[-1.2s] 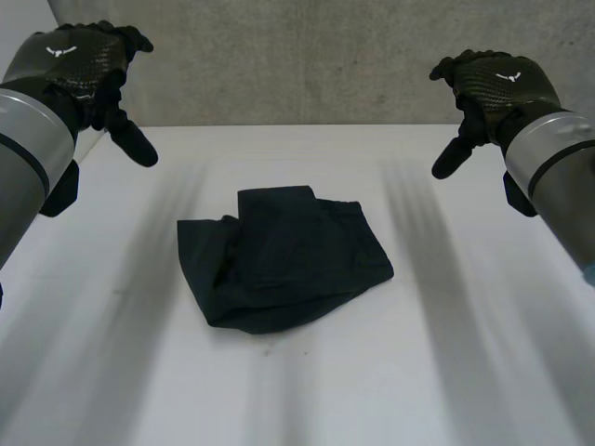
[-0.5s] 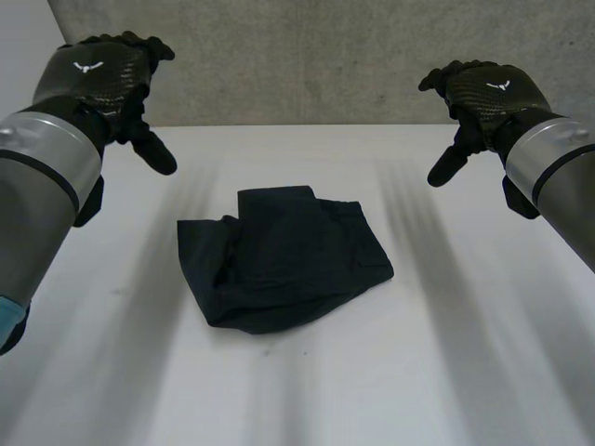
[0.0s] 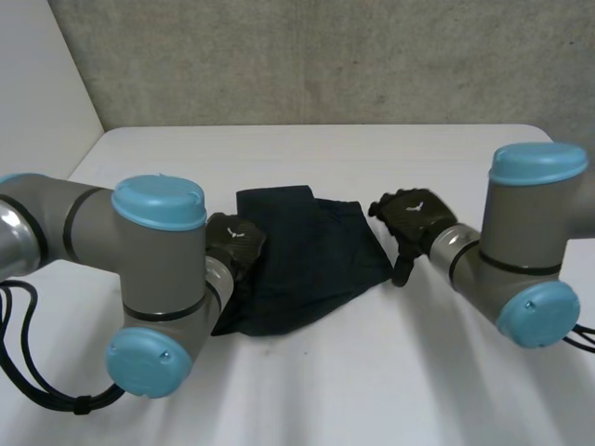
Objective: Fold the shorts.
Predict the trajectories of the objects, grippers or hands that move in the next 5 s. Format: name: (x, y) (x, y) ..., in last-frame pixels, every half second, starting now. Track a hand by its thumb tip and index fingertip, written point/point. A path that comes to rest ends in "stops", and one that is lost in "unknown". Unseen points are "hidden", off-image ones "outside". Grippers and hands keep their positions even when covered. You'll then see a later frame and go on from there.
dark green shorts: (281, 259) (276, 272) (293, 303) (324, 332) (310, 327) (302, 325) (302, 328) (301, 332) (298, 331) (305, 155) (285, 176)
left robot hand: (244, 290)/(253, 243) (198, 301)/(209, 261) (195, 295)/(215, 229) (262, 347)/(285, 277) (200, 313)/(213, 264) (176, 289)/(183, 253) (209, 280)/(216, 246) (243, 271)/(250, 238) (240, 273)/(248, 239) outside (216, 195)/(231, 153)
right robot hand: (398, 283)/(370, 213) (370, 302)/(348, 265) (405, 359)/(369, 303) (452, 379)/(411, 282) (403, 321)/(376, 246) (372, 287)/(353, 228) (371, 288)/(348, 238) (370, 290)/(342, 249) (379, 297)/(338, 229) outside (374, 206)/(353, 163)

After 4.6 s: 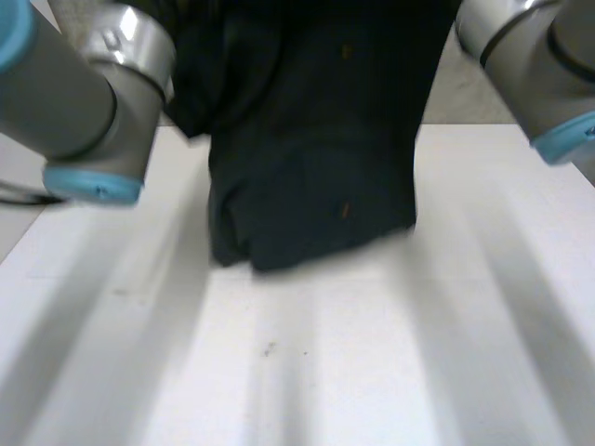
dark green shorts: (307, 111) (279, 192) (279, 228) (277, 230) (270, 228) (280, 158) (290, 88) (300, 67) (310, 206) (315, 217) (318, 214)
left robot hand: outside (216, 195)/(231, 153) (195, 283)/(213, 230) (216, 307)/(229, 256) (182, 293)/(178, 269) outside outside outside (223, 268)/(231, 231) (217, 270)/(239, 216) (236, 237)/(258, 172)
right robot hand: outside (374, 206)/(353, 163) (376, 269)/(359, 232) (370, 257)/(353, 214) (379, 242)/(364, 197) outside outside outside (390, 293)/(369, 258) (392, 319)/(379, 265) (374, 307)/(379, 265)

